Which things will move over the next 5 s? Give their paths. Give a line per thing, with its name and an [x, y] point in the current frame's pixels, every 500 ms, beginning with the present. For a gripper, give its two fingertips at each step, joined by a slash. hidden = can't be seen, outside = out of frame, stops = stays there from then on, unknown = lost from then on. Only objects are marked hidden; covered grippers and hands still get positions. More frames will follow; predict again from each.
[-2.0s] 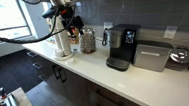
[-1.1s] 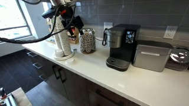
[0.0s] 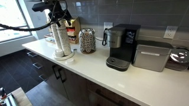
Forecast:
gripper: [70, 25]/[61, 27] [64, 20]/[54, 22] [64, 20]/[53, 22] [61, 21]/[51, 21] [62, 21]/[52, 22] [62, 20]/[52, 21] [62, 19]/[52, 20] [63, 19]/[53, 20] [64, 20]/[54, 20] stops

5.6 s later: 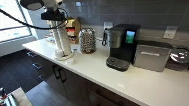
patterned paper cup: [60, 21] [60, 21] [60, 21] [60, 20] [60, 19] [59, 14] [58, 8] [61, 8] [67, 19] [67, 27] [70, 32]
gripper: [62, 20]/[56, 20] [62, 20]/[56, 19] [63, 18]/[56, 17] [62, 18]/[56, 17] [62, 16]/[56, 16] [59, 8]/[53, 8] outside/[51, 1] outside/[54, 0] [65, 14]/[60, 17] [66, 21]/[61, 24] [69, 22]/[64, 26]

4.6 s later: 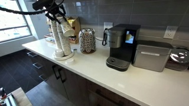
patterned paper cup: [67, 28] [72, 34] [77, 46] [79, 54] [80, 59] [81, 61] [79, 63] stops
gripper: [66, 21]/[61, 24] [71, 25]/[66, 28] [76, 40]/[71, 43] [80, 48]/[74, 50] [81, 53]/[76, 55] [82, 54]/[75, 56] [83, 54]/[74, 57] [83, 57]/[74, 60] [84, 56]/[75, 58] [84, 58]/[74, 59] [84, 61]/[74, 60]

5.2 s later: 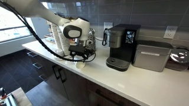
patterned paper cup: [79, 63] [79, 62] [78, 59] [80, 54] [82, 51] [82, 53] [83, 56] [83, 58] stops
gripper: [84, 62]/[74, 60] [80, 63]/[73, 60] [77, 60]/[75, 59] [77, 54]/[77, 54] [78, 51]/[78, 51] [78, 53]/[78, 53] [79, 56]/[79, 56] [81, 56]/[78, 57] [82, 50]/[73, 53] [81, 49]/[71, 52] [77, 49]/[68, 50]

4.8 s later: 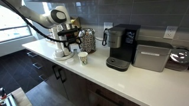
gripper: [80, 49]/[71, 51] [74, 49]/[64, 50] [72, 50]/[63, 50] [72, 51]/[62, 51] [71, 55]/[62, 54] [72, 58]/[63, 57] [72, 57]/[63, 57] [72, 59]/[63, 58] [73, 60]/[64, 59] [74, 60]/[65, 60] [74, 60]/[66, 61]

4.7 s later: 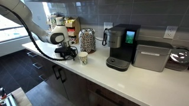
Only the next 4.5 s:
white plastic cup lid: [70, 62] [70, 62] [70, 62] [70, 62] [70, 62] [71, 62] [71, 61] [72, 60] [74, 59] [75, 58]
gripper: [74, 60]/[66, 60] [74, 60]/[66, 61] [74, 61]/[66, 61] [74, 61]/[67, 61] [74, 61]/[67, 61] [74, 61]/[67, 61] [75, 60]/[68, 60] [75, 58]/[68, 59] [76, 57]/[68, 57] [76, 57]/[69, 57]

